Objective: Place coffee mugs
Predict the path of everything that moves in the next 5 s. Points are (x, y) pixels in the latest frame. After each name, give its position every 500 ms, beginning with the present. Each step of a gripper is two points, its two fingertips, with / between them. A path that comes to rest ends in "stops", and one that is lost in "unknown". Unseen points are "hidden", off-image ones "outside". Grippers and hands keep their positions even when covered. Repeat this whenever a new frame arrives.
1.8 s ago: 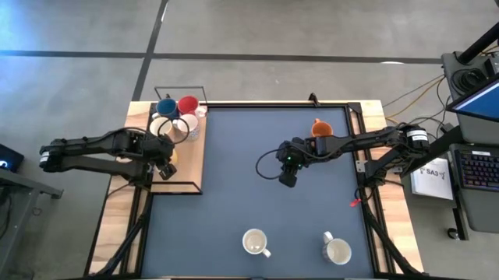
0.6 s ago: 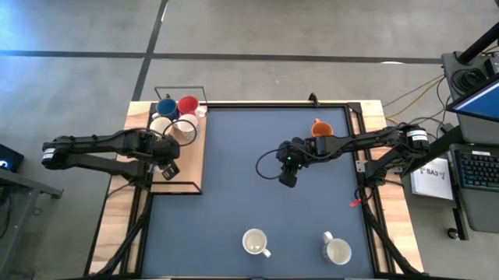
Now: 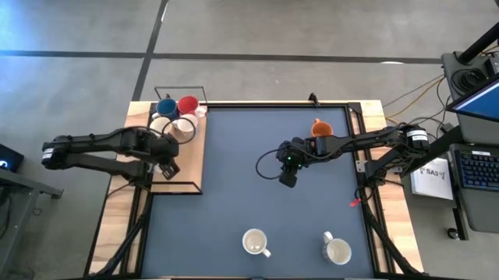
white mug: (256, 242) (256, 242) (256, 242) (256, 242) (256, 242) (256, 238) (256, 232) (253, 199) (251, 168) (250, 160) (250, 160)
robot's left gripper: (169, 157)/(172, 161) (174, 150)/(177, 154) (189, 155)/(192, 160) (196, 163)/(198, 168) (195, 163)/(196, 168) (195, 163)/(196, 168) (195, 163)/(196, 168) (195, 163)/(197, 168) (200, 162)/(201, 168) (208, 164)/(208, 170) (224, 168)/(223, 174)
robot's right gripper: (279, 167)/(281, 163) (275, 178)/(276, 174) (269, 206)/(270, 203) (265, 224)/(266, 220) (262, 235)/(262, 230) (260, 235)/(261, 231) (258, 230)/(258, 230) (251, 185)/(251, 185) (251, 154)/(251, 154) (250, 154)/(252, 150) (258, 150)/(259, 145)

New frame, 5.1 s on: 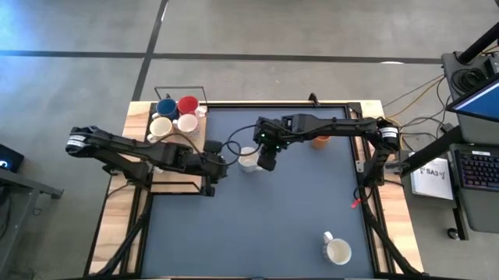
white mug: (249, 159) (249, 159) (249, 159) (246, 159) (238, 158) (211, 155) (192, 164) (179, 171) (173, 174) (171, 176) (169, 177)
wooden tray with black handles: (178, 145) (178, 145) (178, 145) (178, 145) (178, 145) (178, 145) (178, 145) (178, 148) (177, 150) (177, 153) (177, 156)
white patterned mug: (188, 127) (188, 127) (188, 127) (188, 127) (188, 127) (188, 127) (188, 127) (188, 129) (189, 131) (189, 134) (189, 137)
robot's left gripper: (228, 168)/(227, 174) (239, 166)/(238, 171) (245, 162)/(244, 167) (246, 166)/(245, 169) (240, 166)/(239, 167) (210, 161)/(210, 162) (193, 172)/(194, 173) (181, 177)/(181, 178) (177, 181)/(177, 182) (175, 185)/(175, 186) (172, 189)/(172, 193)
robot's right gripper: (261, 152)/(263, 147) (275, 158)/(277, 153) (288, 163)/(290, 158) (291, 165)/(293, 160) (289, 164)/(292, 160) (287, 164)/(290, 160) stops

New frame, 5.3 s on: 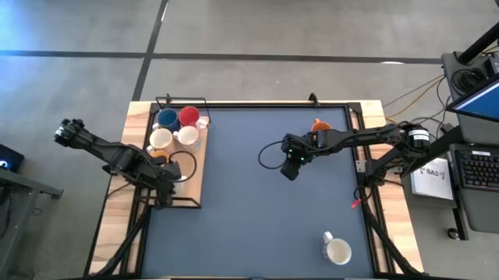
white mug: (168, 179) (168, 180) (168, 181) (167, 181) (164, 182) (161, 183) (161, 183) stops
robot's left gripper: (174, 188)/(175, 193) (177, 182)/(179, 186) (177, 183)/(179, 186) (172, 190)/(172, 191) (164, 189)/(164, 189) (161, 193)/(161, 194) (162, 194)/(162, 194) (159, 192)/(162, 195) (157, 189)/(160, 192) (172, 167)/(174, 171) (190, 158)/(193, 163)
robot's right gripper: (285, 163)/(288, 159) (284, 163)/(287, 159) (284, 163)/(287, 159) (284, 163)/(287, 159) (284, 163)/(287, 159) (284, 163)/(287, 159) (284, 163)/(287, 159) (285, 162)/(287, 158) (285, 157)/(288, 153) (287, 153)/(290, 149) (307, 135)/(311, 132)

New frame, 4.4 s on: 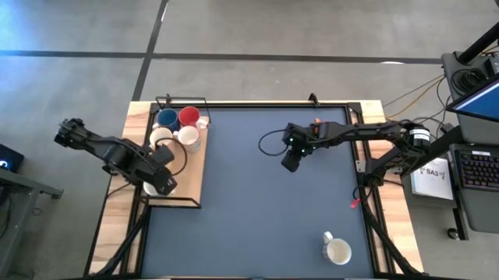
orange mug: (321, 133) (321, 133) (320, 133) (318, 133) (310, 135) hidden hidden hidden hidden hidden (239, 158)
robot's left gripper: (168, 172)/(171, 175) (190, 161)/(192, 165) (190, 157)/(193, 162) (191, 156)/(193, 160) (191, 156)/(193, 161) (191, 156)/(193, 161) (191, 156)/(193, 161) (191, 157)/(193, 161) (191, 157)/(194, 161) stops
robot's right gripper: (286, 155)/(289, 152) (303, 138)/(307, 135) (310, 129)/(313, 126) (309, 135)/(314, 131) (302, 138)/(302, 138) (264, 152)/(264, 152) (238, 160)/(238, 159) (235, 164)/(236, 163) (235, 165)/(235, 165) (243, 165)/(243, 160) (269, 183)/(271, 178)

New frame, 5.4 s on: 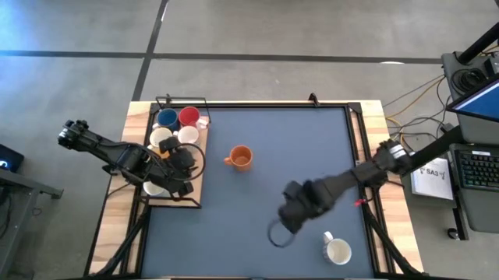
tall white mug: (336, 249) hidden hidden hidden hidden hidden (252, 177) stops
robot's left gripper: (196, 161)/(197, 166) (204, 163)/(206, 168) (205, 164)/(206, 169) (205, 164)/(206, 169) (205, 164)/(206, 169) (205, 164)/(206, 169) (205, 164)/(207, 169) (208, 167)/(210, 172) (224, 176)/(224, 182) (240, 189)/(240, 194) (249, 186)/(248, 190)
robot's right gripper: (299, 212)/(303, 207) (319, 250)/(324, 247) (323, 262)/(329, 260) (324, 257)/(324, 257) (289, 216)/(289, 216) (263, 190)/(263, 190) (253, 183)/(253, 183) (252, 187)/(253, 183) (262, 184)/(263, 179) (278, 185)/(280, 179) (301, 174)/(303, 169)

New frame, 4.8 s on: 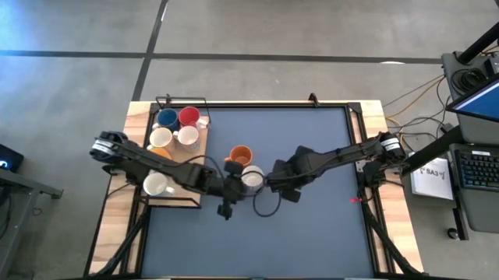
tall white mug: (250, 177) (250, 177) (249, 177) (238, 173) (219, 168) (199, 164) (184, 160) (184, 161) hidden hidden (184, 161)
robot's left gripper: (245, 189)/(244, 194) (250, 181)/(249, 186) (252, 181)/(252, 184) (240, 183)/(240, 184) (214, 173)/(214, 173) (194, 168)/(194, 169) (189, 167)/(189, 168) (189, 166)/(190, 170) (195, 162)/(196, 168) (217, 165)/(217, 171) (233, 166)/(232, 172)
robot's right gripper: (292, 177)/(295, 172) (310, 171)/(312, 166) (317, 169)/(320, 164) (321, 170)/(324, 165) (317, 172)/(321, 167) (312, 173)/(315, 168) stops

